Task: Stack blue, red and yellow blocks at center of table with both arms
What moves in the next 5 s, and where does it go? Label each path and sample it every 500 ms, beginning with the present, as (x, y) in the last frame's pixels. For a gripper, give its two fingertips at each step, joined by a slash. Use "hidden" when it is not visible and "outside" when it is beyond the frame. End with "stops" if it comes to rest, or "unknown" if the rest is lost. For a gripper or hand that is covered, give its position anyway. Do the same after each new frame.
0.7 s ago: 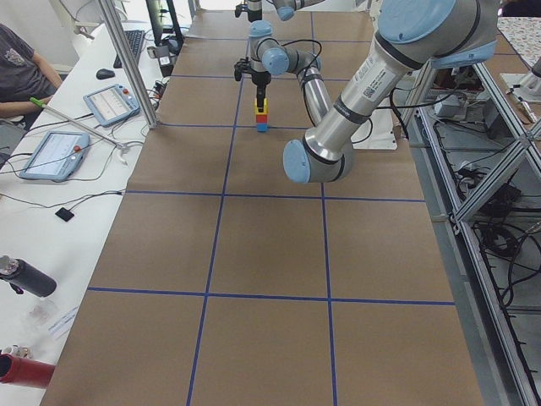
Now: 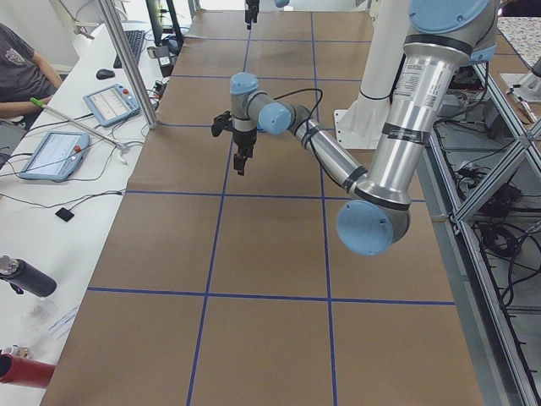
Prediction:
robot's left gripper: (238, 186)/(246, 169) (216, 237)/(226, 214) (213, 264)/(224, 237) (216, 267)/(225, 240) stops
robot's right gripper: (250, 28)/(256, 22) (252, 23)/(257, 18) (252, 23)/(258, 17) (255, 23)/(258, 16) (257, 20)/(258, 12) stops

